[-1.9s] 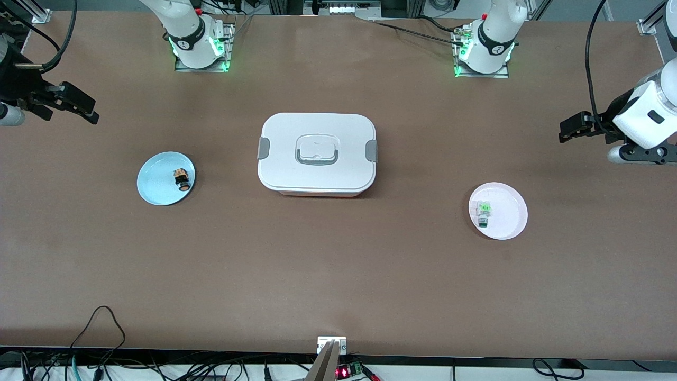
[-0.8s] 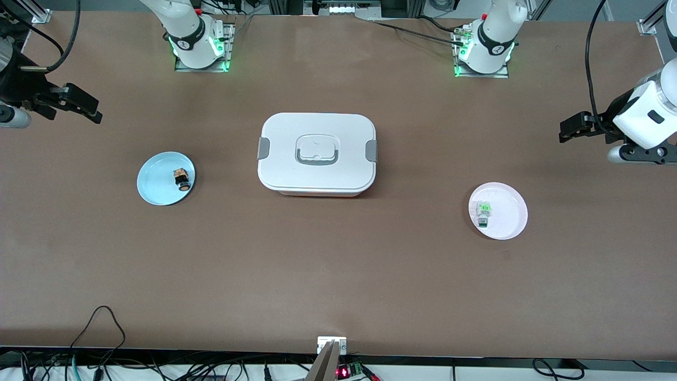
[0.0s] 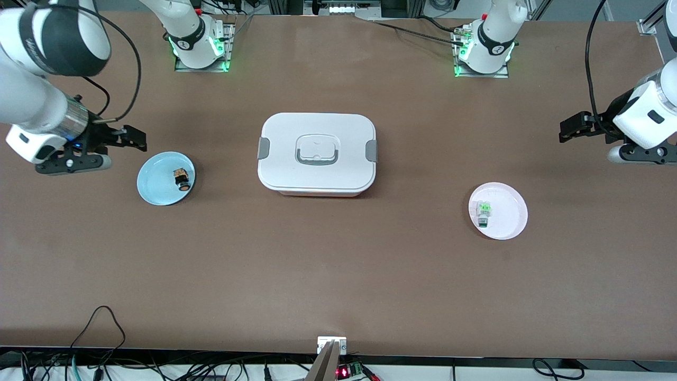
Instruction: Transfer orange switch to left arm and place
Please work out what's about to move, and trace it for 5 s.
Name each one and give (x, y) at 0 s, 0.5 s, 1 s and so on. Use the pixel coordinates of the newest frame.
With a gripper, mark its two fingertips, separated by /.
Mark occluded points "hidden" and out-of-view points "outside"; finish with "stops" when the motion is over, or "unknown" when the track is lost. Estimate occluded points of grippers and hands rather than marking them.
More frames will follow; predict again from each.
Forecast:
robot's right gripper: (107, 150)/(143, 146) (125, 159)/(158, 153) (132, 167)/(162, 155) (138, 180)/(155, 152) (159, 188)/(163, 159) (182, 187)/(177, 161) (179, 190)/(169, 167) (178, 188)/(170, 166) (181, 188)/(172, 166) (181, 188)/(173, 167) (183, 187)/(177, 171)

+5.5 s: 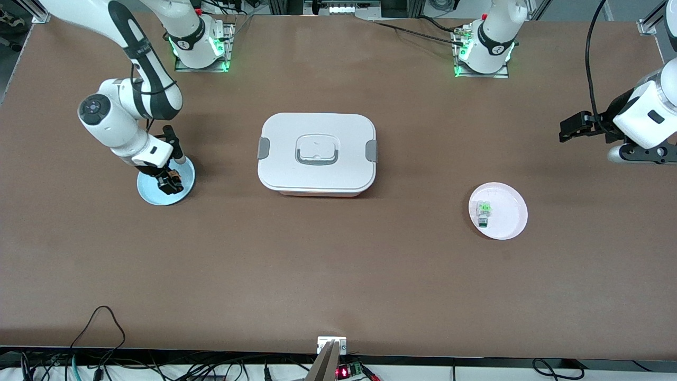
orange and black switch: (173, 181) (159, 186) (154, 190) (193, 185) (231, 173) (273, 144) (314, 126) (334, 116) stops
robot's left gripper: (561, 138)/(603, 140) (562, 137)/(604, 139) (556, 133)/(597, 134) (501, 133)/(530, 140) (443, 143)/(459, 156) (390, 146)/(392, 165) (342, 135)/(338, 151) (334, 118)/(330, 133) (338, 108)/(329, 117) (331, 107)/(326, 112) (332, 107)/(327, 112)
robot's right gripper: (175, 190)/(169, 174) (156, 200)/(152, 182) (143, 202)/(148, 180) (172, 199)/(180, 176) (229, 189)/(237, 164) (270, 158)/(277, 127) (317, 138)/(327, 107) (330, 130)/(340, 98) (329, 130)/(339, 98) (328, 130)/(338, 98) (325, 132)/(338, 92)

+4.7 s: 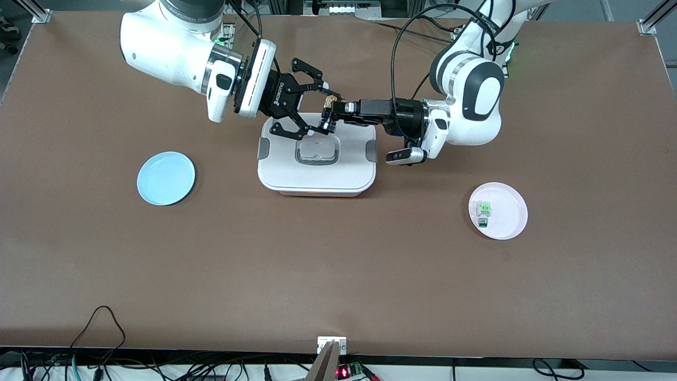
orange and black switch: (330, 114) (334, 118) (360, 135) (409, 166) (445, 182) (477, 194) (509, 206) (512, 210) stops
robot's left gripper: (332, 107)/(326, 112) (332, 107)/(327, 112) (355, 124)/(351, 129) (406, 157)/(409, 164) (442, 181)/(449, 188) (499, 195)/(509, 202) (514, 203)/(524, 211) (512, 202)/(519, 213) (507, 205)/(511, 217) (508, 205)/(512, 217) (517, 196)/(524, 223)
robot's right gripper: (328, 130)/(338, 98) (322, 131)/(338, 87) (319, 133)/(334, 90) (268, 172)/(286, 135) (213, 183)/(228, 149) (165, 177)/(185, 143) (143, 163)/(175, 138) (108, 140)/(149, 130) (62, 124)/(105, 121) stops

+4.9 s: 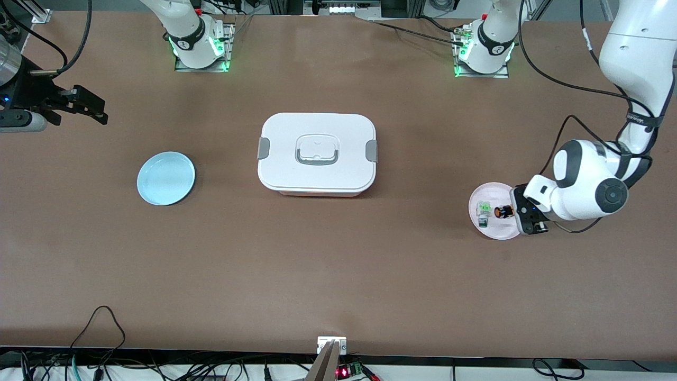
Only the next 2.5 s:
robot's left gripper: (513, 198)/(520, 223) (542, 175)/(558, 203) (553, 159)/(585, 178) (572, 141)/(614, 152) (582, 133)/(627, 141) (576, 129)/(619, 138)

